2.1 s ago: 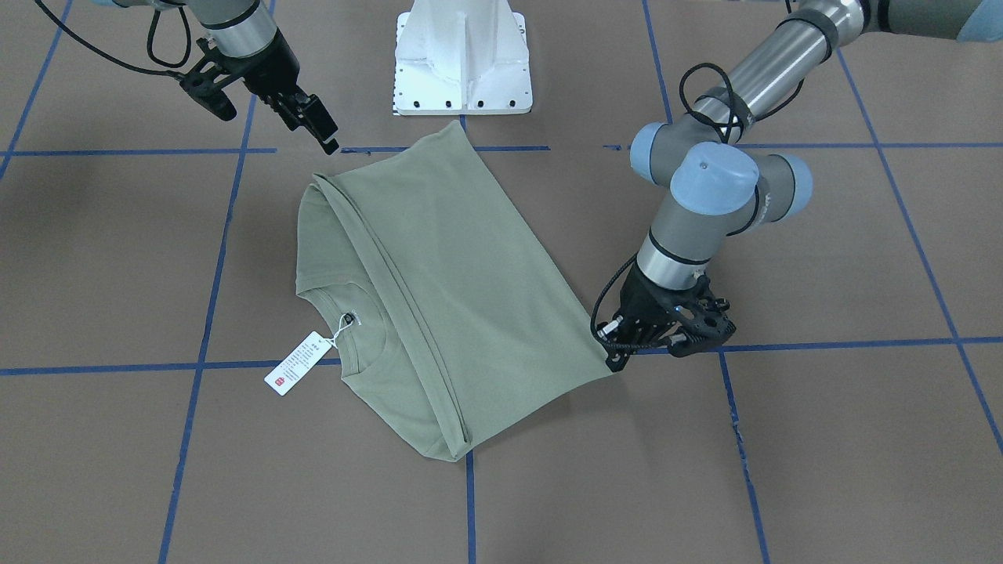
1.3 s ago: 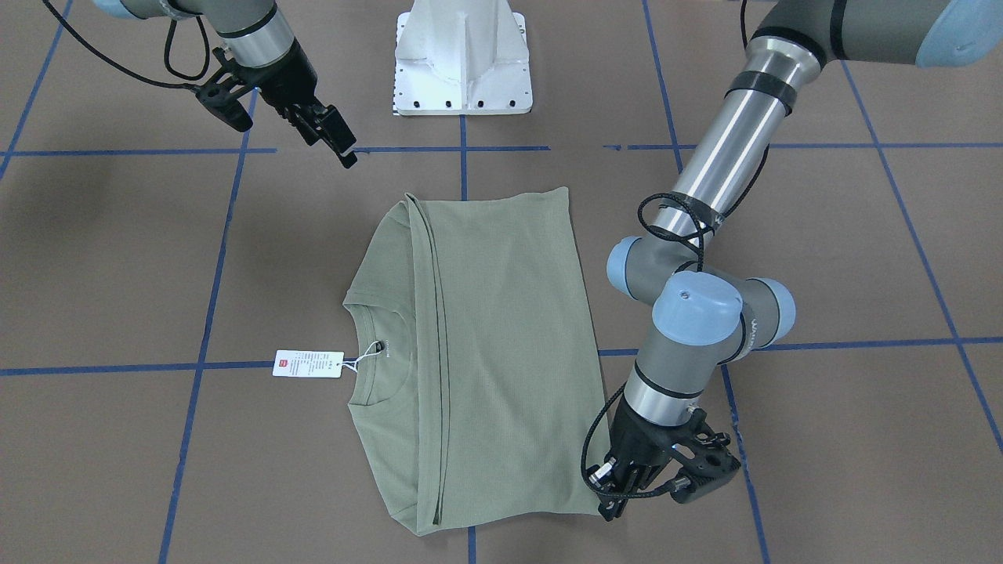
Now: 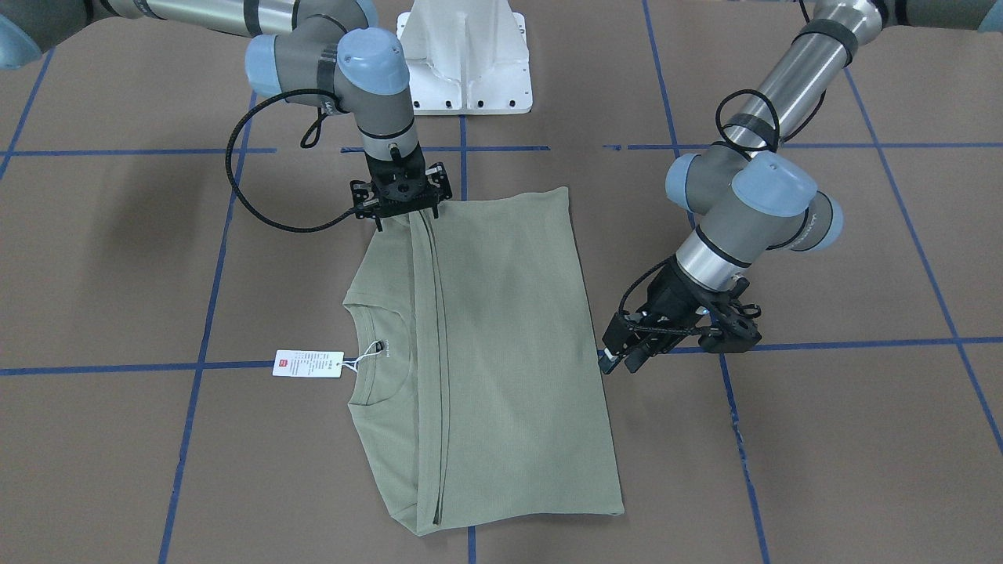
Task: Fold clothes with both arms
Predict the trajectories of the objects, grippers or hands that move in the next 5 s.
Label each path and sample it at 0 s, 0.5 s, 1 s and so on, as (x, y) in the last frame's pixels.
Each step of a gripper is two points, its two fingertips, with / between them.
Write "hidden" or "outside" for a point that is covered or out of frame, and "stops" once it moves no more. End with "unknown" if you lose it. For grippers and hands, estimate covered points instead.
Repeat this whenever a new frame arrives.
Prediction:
robot's left gripper: (627, 370)/(603, 371) (629, 370)/(605, 371) (626, 368)/(602, 368) (629, 350)/(605, 351) (643, 321)/(619, 320) (647, 318)/(624, 318) (647, 317)/(623, 315) (644, 309)/(620, 307) (639, 291)/(614, 290) (635, 281)/(609, 280) (641, 280)/(613, 280)
robot's right gripper: (433, 216)/(383, 228) (427, 221)/(377, 233) (358, 225)/(306, 239) (358, 225)/(305, 240) (429, 260)/(376, 272) (429, 294)/(375, 305) (397, 331)/(341, 342) (359, 369)/(298, 382) (388, 318)/(328, 318) (412, 253)/(363, 239) (413, 231)/(374, 212)

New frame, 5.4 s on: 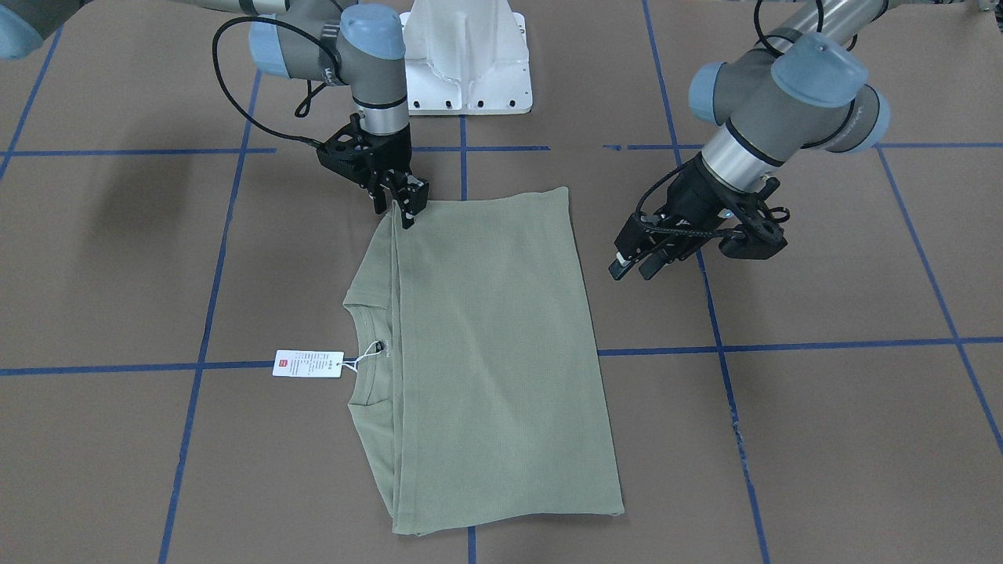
olive green T-shirt with tag: (483, 360) (483, 360) (482, 358) (478, 352) (476, 349) (476, 349) (476, 349) (470, 329) (466, 311) (464, 299) (462, 287)
robot's left gripper: (642, 277)/(614, 277) (641, 277)/(613, 276) (628, 266)/(602, 268) (585, 209)/(564, 214) (560, 181)/(540, 187) (554, 180)/(537, 186) (549, 186)/(542, 188) (545, 176)/(544, 176) (530, 109)/(529, 110) (523, 82)/(522, 82) (540, 164)/(539, 164)
robot's right gripper: (411, 227)/(379, 210) (396, 218)/(394, 217) (391, 208)/(389, 207) (381, 201)/(380, 200) (384, 199)/(382, 198) (382, 199)/(381, 198) (382, 199)/(380, 198) (385, 190)/(383, 190) (384, 132)/(382, 131) (373, 128)/(371, 128) (372, 201)/(370, 201)

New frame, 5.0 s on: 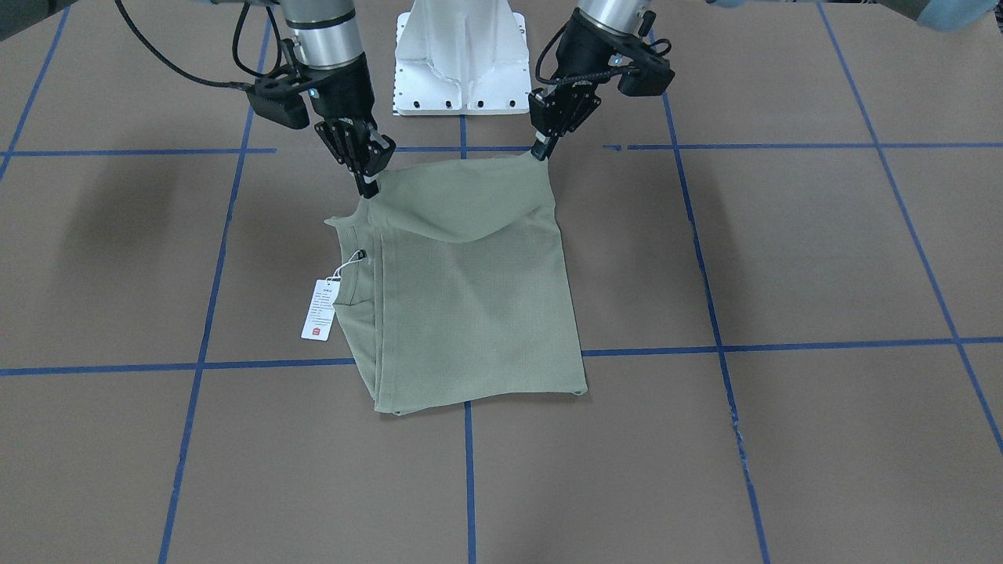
olive green T-shirt with tag: (462, 287) (464, 302) (465, 318) (467, 333) stops
robot's left gripper: (540, 161)/(539, 161) (559, 257)/(558, 258) (577, 343)/(576, 344) (617, 402)/(593, 409) (670, 400)/(617, 407) (794, 354)/(736, 344) (1001, 328)/(930, 307) outside outside outside outside
robot's right gripper: (372, 199)/(370, 198) (390, 289)/(389, 288) (391, 351)/(389, 350) (375, 427)/(343, 416) (278, 453)/(217, 440) (124, 424)/(63, 418) outside outside outside outside outside

